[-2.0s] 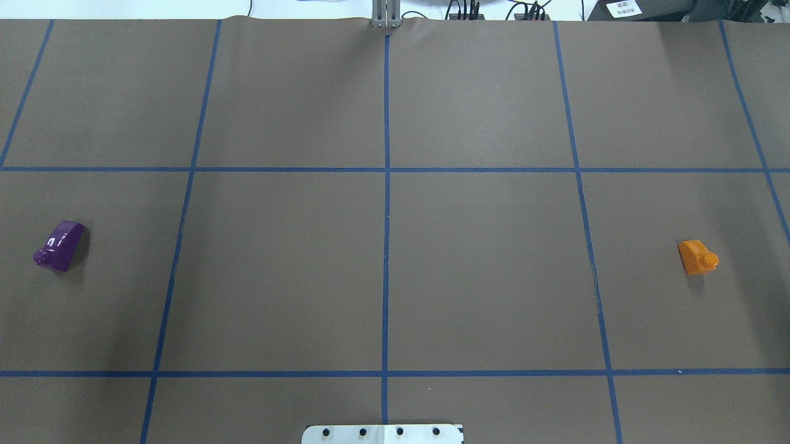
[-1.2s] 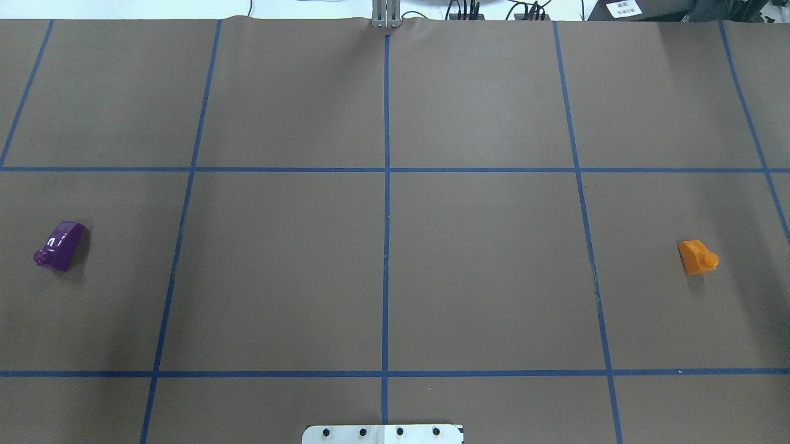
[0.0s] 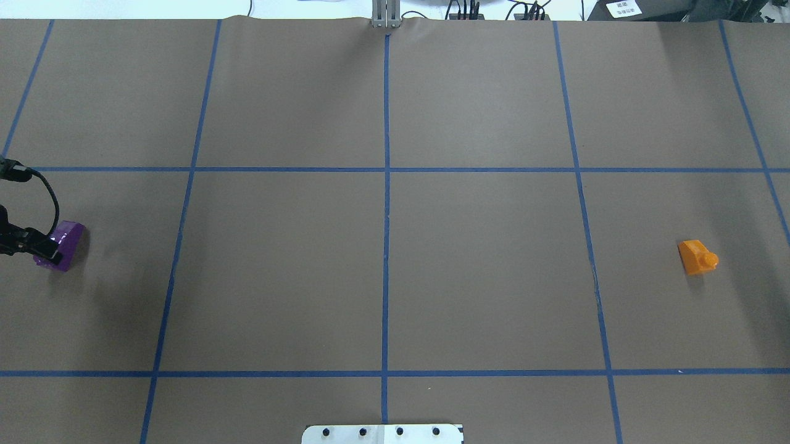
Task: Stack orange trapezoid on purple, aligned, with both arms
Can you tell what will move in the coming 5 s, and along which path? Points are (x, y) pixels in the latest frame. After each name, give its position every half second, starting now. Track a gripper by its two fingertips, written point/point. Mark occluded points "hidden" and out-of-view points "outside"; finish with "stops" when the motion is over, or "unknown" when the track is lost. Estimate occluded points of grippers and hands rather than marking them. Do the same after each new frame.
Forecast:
purple trapezoid block: (61, 245) (64, 242) (114, 237) (223, 243) (333, 250) (379, 256) (387, 254) stops
robot's left gripper: (17, 254)/(59, 264) (31, 267)/(61, 274) (77, 243)/(93, 247) (195, 245)/(213, 244) (342, 273)/(360, 269) (376, 279)/(393, 276) (380, 275)/(397, 273) (379, 275)/(396, 273) (381, 277)/(398, 276) (371, 277)/(412, 272) (380, 264)/(430, 255)

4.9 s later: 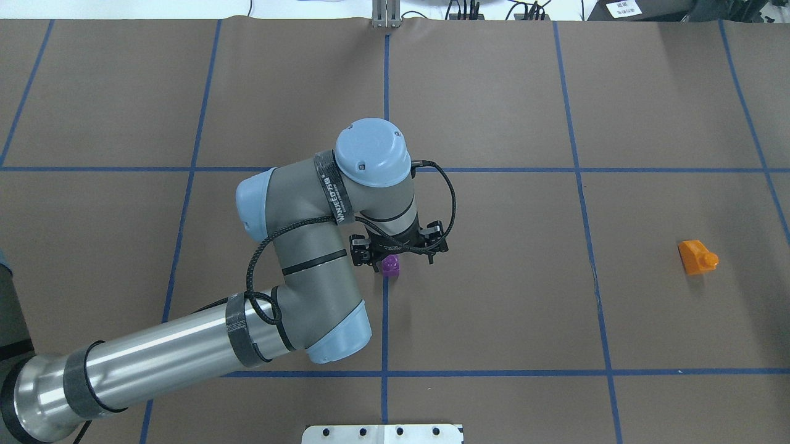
orange trapezoid block: (697, 258) (697, 258) (697, 258) (697, 258) (697, 258) (698, 258) (685, 240) (590, 226) (467, 235) (413, 250) (401, 250)
robot's left gripper: (378, 267)/(427, 260) (362, 255)/(413, 241) (352, 256)/(403, 241) (351, 257)/(401, 241) (351, 257)/(401, 241) (351, 257)/(401, 241) (349, 256)/(400, 241) (296, 262)/(347, 251) (219, 266)/(269, 264) (198, 271)/(248, 270) (196, 270)/(247, 269)
robot's right gripper: outside (769, 232)/outside (705, 240)/(745, 237) (684, 257)/(723, 252) (676, 263)/(715, 256) (680, 268)/(702, 264) (675, 253)/(690, 251) (587, 226)/(603, 225) (449, 235)/(467, 236) (400, 254)/(418, 254) (384, 253)/(403, 252)

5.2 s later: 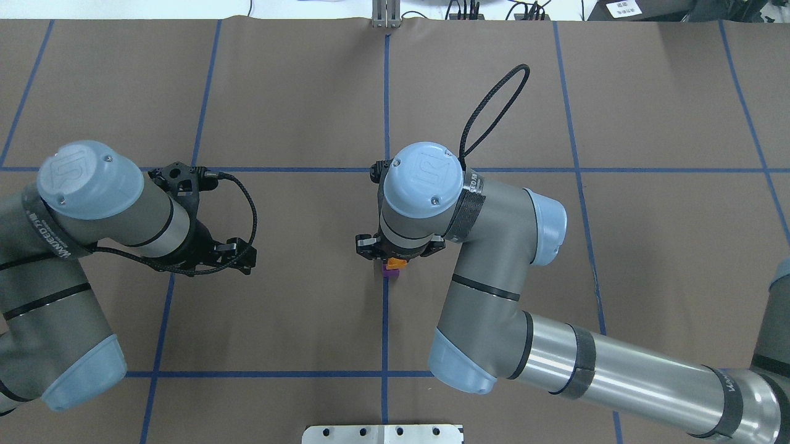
robot's left gripper: (197, 270)/(248, 269) (197, 270)/(248, 268) (198, 270)/(249, 268) (198, 270)/(249, 268) (198, 270)/(249, 268) (199, 270)/(250, 268) (200, 269)/(251, 267) (200, 269)/(252, 267) (196, 265)/(248, 263) (123, 235)/(175, 242) outside/(24, 200)
robot's right gripper: (385, 253)/(403, 252) (385, 254)/(403, 252) (383, 253)/(400, 251) (382, 253)/(400, 252) (381, 254)/(399, 252) (382, 256)/(399, 254) (383, 258)/(400, 256) (372, 256)/(406, 252) (379, 240)/(428, 236) (489, 222)/(540, 218) (672, 190)/(722, 181)

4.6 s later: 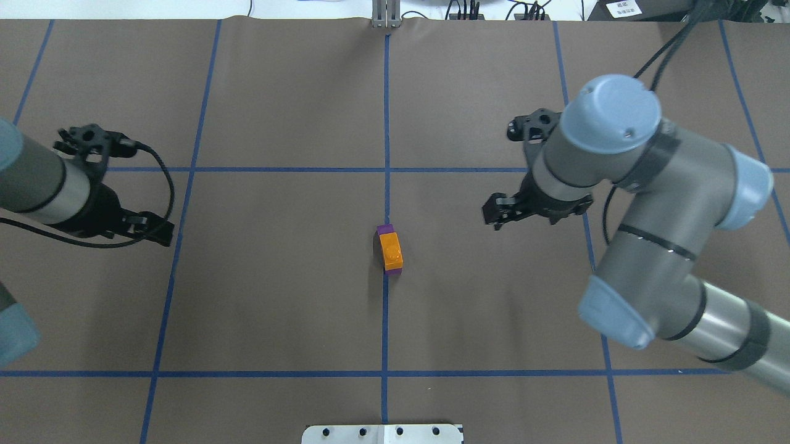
robot's left gripper: (85, 221)/(137, 231) outside outside outside outside outside outside outside outside stops
robot's right gripper: (535, 213)/(585, 207) (727, 189)/(777, 180) outside outside stops

